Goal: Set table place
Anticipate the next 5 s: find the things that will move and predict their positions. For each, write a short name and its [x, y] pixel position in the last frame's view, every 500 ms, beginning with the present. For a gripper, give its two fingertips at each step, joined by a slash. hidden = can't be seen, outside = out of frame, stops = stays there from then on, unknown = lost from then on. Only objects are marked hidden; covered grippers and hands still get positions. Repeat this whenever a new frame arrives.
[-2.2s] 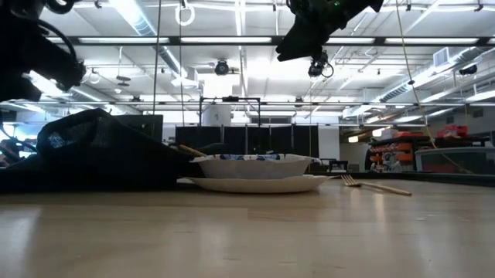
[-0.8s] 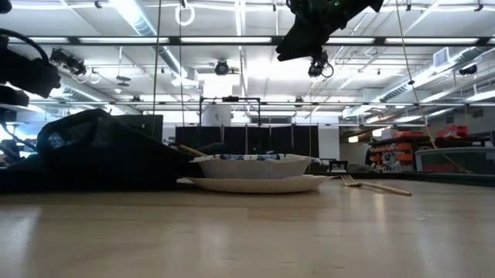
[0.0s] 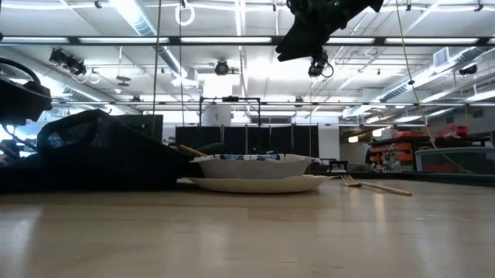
black cloth napkin: [104, 156] [91, 152] [81, 146] [77, 141] [77, 141] [77, 141] [77, 141] [79, 141] [93, 133] [126, 113] [192, 88]
robot's left gripper: outside outside outside outside outside outside outside outside outside [11, 45]/[11, 44] [111, 19]/[111, 19]
robot's right gripper: [276, 51]/[278, 59] [276, 50]/[278, 58] [269, 51]/[270, 61] [243, 76]/[243, 89] [214, 105]/[217, 118] [205, 131]/[212, 143] [209, 141]/[217, 154] [207, 136]/[214, 150] [209, 148]/[209, 149] [226, 66]/[226, 66] [262, 32]/[262, 32]

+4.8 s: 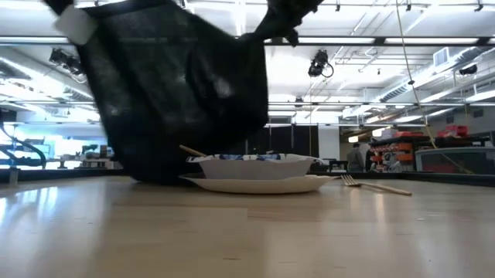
black cloth napkin: [174, 90] [218, 85] [235, 90] [240, 92] [244, 94] [246, 100] [245, 111] [244, 123] [245, 135] [247, 148] [250, 162]
robot's left gripper: [75, 29]/[75, 29] [141, 8]/[141, 8] [155, 1]/[156, 1] [168, 21]/[169, 21] outside [157, 17]/[157, 17] [147, 38]/[147, 38] [113, 63]/[113, 63] [131, 95]/[132, 95] [145, 121]/[145, 121] [153, 146]/[153, 146]
robot's right gripper: [252, 39]/[252, 39] [277, 25]/[277, 25] [300, 13]/[300, 13] [301, 24]/[301, 24] [309, 10]/[309, 10] [318, 36]/[318, 36] [335, 57]/[335, 57] [352, 84]/[352, 84] [350, 109]/[350, 109] [345, 128]/[345, 128] [343, 148]/[343, 148]

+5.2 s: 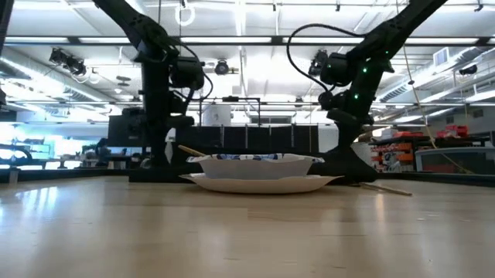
black cloth napkin: [251, 167] [252, 168] [253, 170] [253, 172] [254, 173] [254, 173] [254, 173] [251, 171] [243, 166] [227, 161] [207, 158]
robot's left gripper: [158, 151]/[158, 151] [161, 155]/[161, 155] [164, 152]/[171, 154] [162, 137]/[173, 140] [194, 93]/[204, 92] [213, 63]/[222, 60] [214, 61]/[224, 57] [212, 62]/[221, 58] [208, 57]/[216, 53] [198, 39]/[206, 33] [191, 29]/[200, 23]
robot's right gripper: [340, 152]/[340, 152] [338, 154]/[339, 154] [338, 155]/[341, 154] [344, 124]/[352, 126] [384, 141]/[383, 146] [376, 171]/[370, 170] [379, 188]/[373, 185] [362, 171]/[362, 171] [298, 116]/[298, 116] [242, 109]/[242, 109] [198, 113]/[198, 113]

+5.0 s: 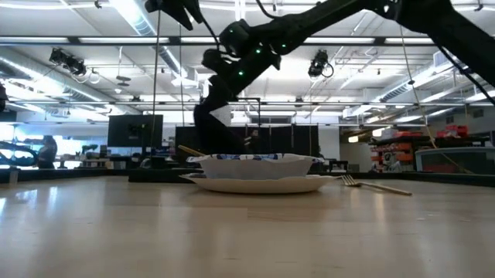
black cloth napkin: [207, 158] [193, 156] [185, 160] [184, 162] [184, 170] [184, 170] [184, 170] [184, 170] [184, 170] [185, 169] [189, 164]
robot's left gripper: [191, 29]/[200, 23] [192, 29]/[200, 23] [192, 29]/[200, 23] [191, 30]/[200, 23] [190, 30]/[199, 24] [150, 34]/[160, 30] stops
robot's right gripper: [198, 113]/[198, 113] [179, 108]/[179, 108] [173, 111]/[173, 111] [171, 118]/[172, 118] [174, 103]/[178, 104] [231, 80]/[228, 81] [241, 131]/[233, 133] [239, 164]/[230, 164] [235, 177]/[227, 176] [228, 167]/[228, 167] [222, 141]/[222, 141]

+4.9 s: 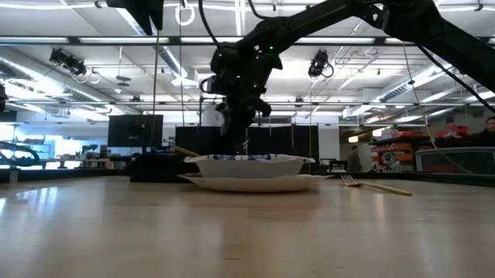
black cloth napkin: [187, 165] [194, 161] [206, 164] [212, 167] [212, 168] [212, 168] [212, 168] [212, 168] [212, 168] [206, 168] [197, 168]
robot's left gripper: [150, 35]/[159, 30] [151, 35]/[159, 30] [151, 35]/[160, 30] [152, 35]/[159, 31] [152, 35]/[160, 30] [172, 72]/[178, 71] [201, 135]/[201, 135] [200, 168]/[200, 168] [179, 165]/[179, 165] [179, 175]/[180, 175] [162, 170]/[162, 170]
robot's right gripper: [223, 145]/[223, 145] [224, 136]/[224, 136] [241, 142]/[241, 142] [243, 145]/[244, 145] [243, 141]/[247, 141] [266, 81]/[266, 81] [278, 39]/[278, 39] [283, 38]/[283, 38] stops

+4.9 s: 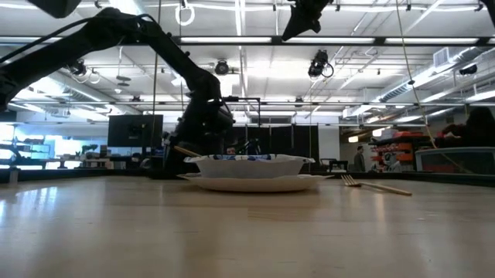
black cloth napkin: [197, 168] [195, 168] [193, 168] [193, 168] [189, 168] [150, 168] stops
robot's left gripper: [164, 171]/[164, 171] [184, 154]/[184, 154] [204, 171]/[204, 171] [232, 146]/[232, 146] [206, 181]/[206, 181] [168, 177]/[168, 177] [178, 151]/[178, 151] [186, 67]/[186, 67] outside outside outside
robot's right gripper: [283, 38]/[283, 38] [282, 38]/[282, 38] [282, 38]/[282, 38] [283, 38]/[283, 38] [283, 38]/[283, 38] [283, 38]/[283, 38] [283, 37]/[283, 37] outside outside outside outside

